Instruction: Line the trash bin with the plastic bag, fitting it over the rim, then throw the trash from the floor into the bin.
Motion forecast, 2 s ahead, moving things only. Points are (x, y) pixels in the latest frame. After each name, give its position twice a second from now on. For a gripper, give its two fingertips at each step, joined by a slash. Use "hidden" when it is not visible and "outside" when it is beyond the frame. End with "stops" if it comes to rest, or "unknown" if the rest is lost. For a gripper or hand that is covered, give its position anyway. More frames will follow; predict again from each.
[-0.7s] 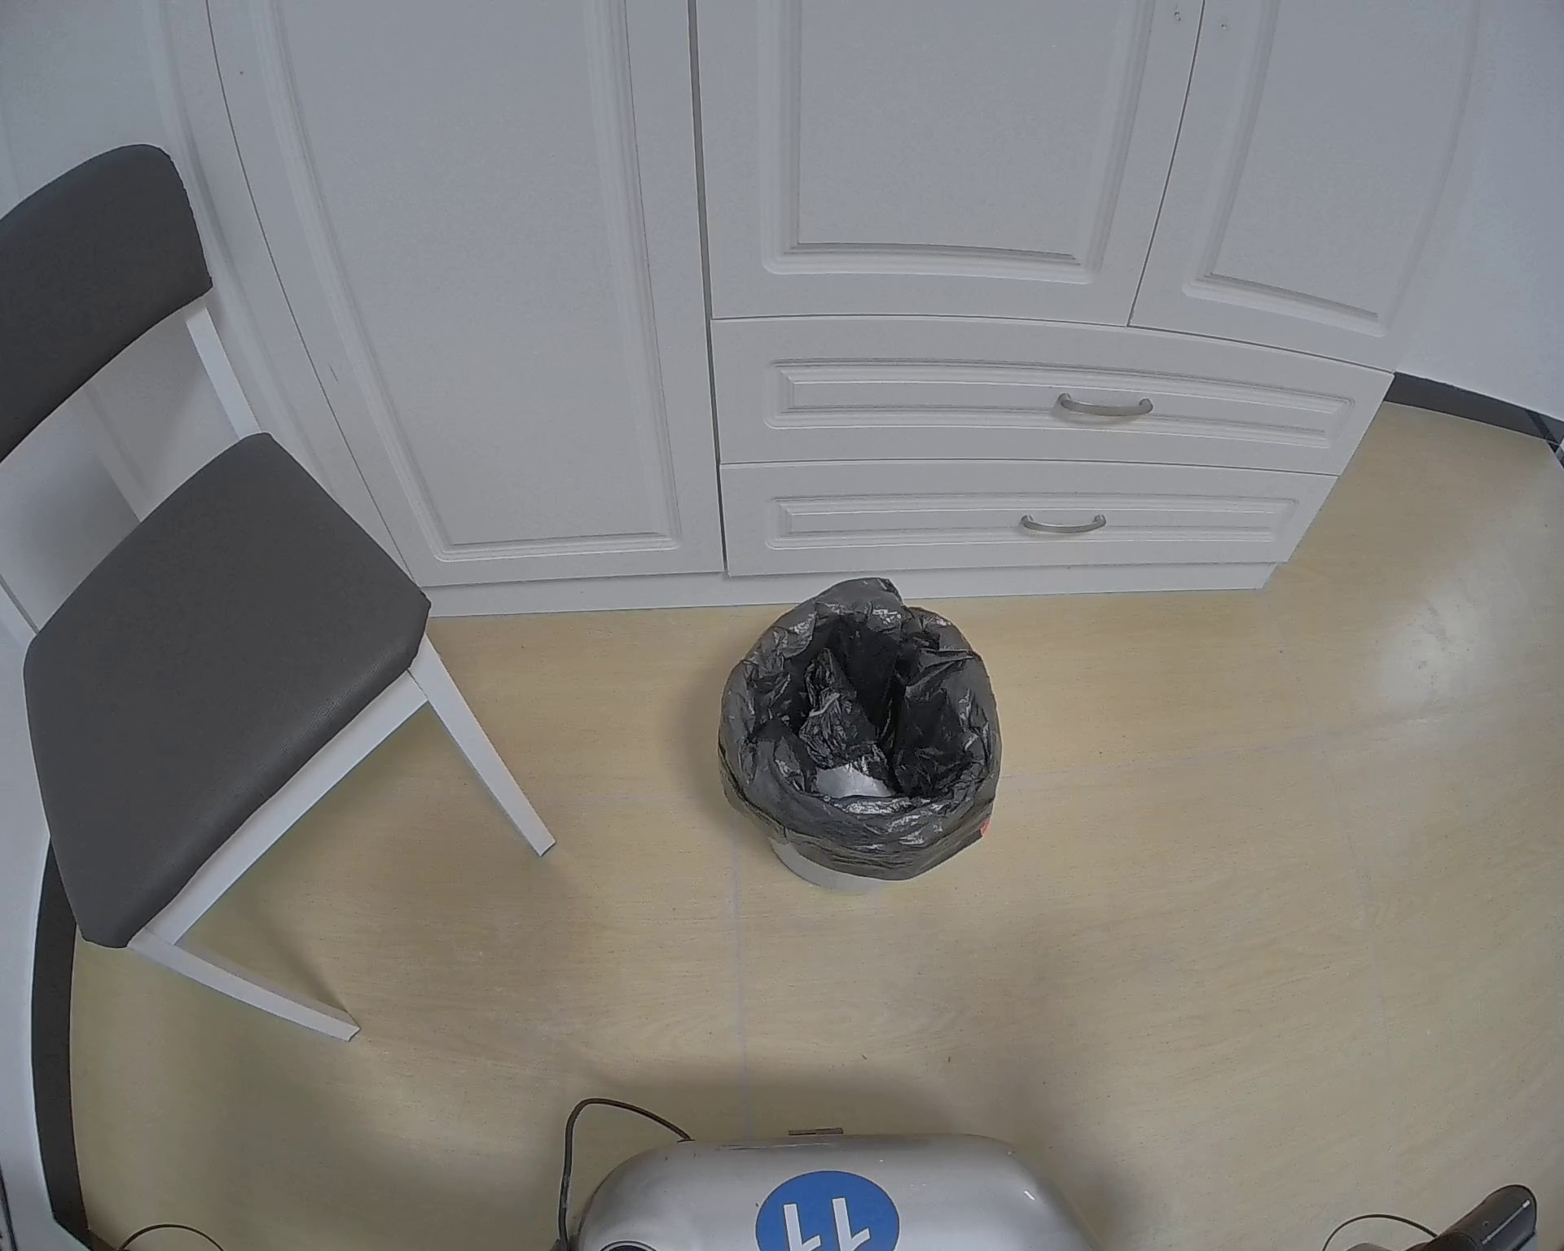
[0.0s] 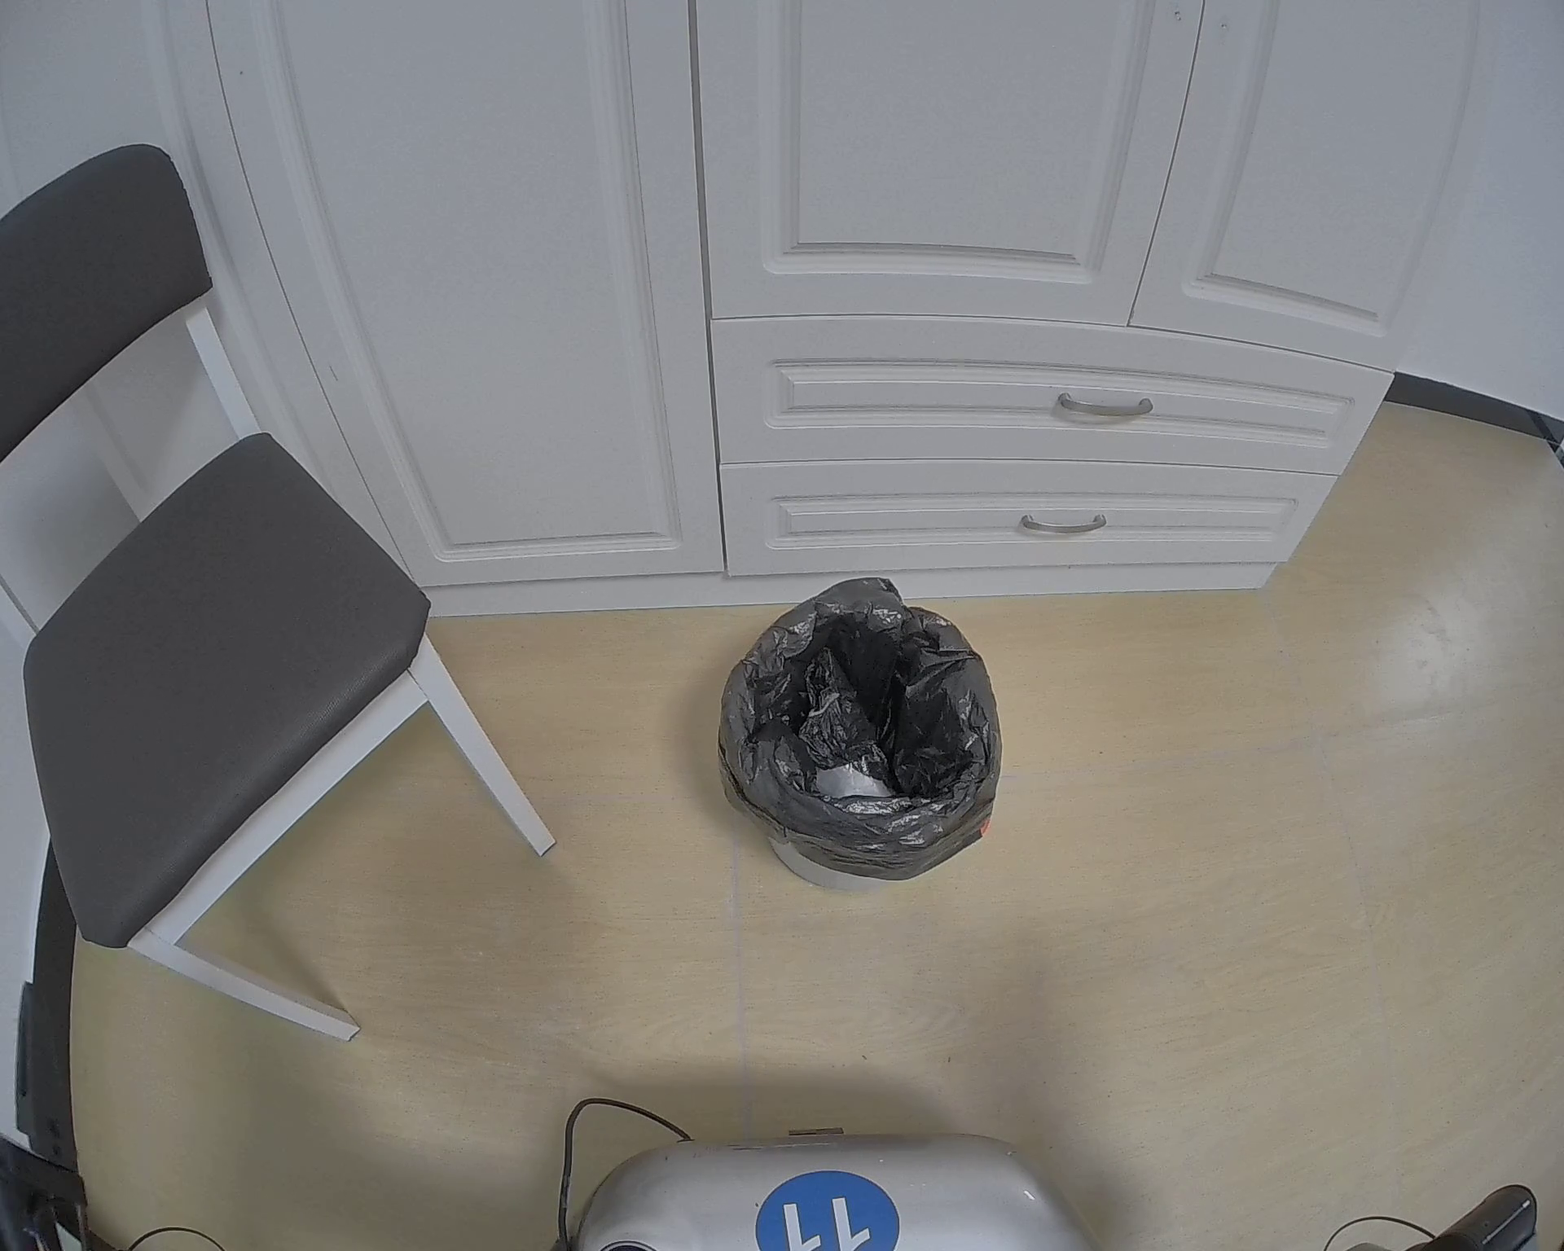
robot's left gripper: outside/(32, 988) (25, 1029)/(126, 1061) (67, 1048)/(180, 1105) (68, 1048)/(181, 1106) unknown
robot's right gripper: outside (1511, 1009)/outside (1454, 1068)/(1543, 994) (1451, 1070)/(1537, 1010) unknown

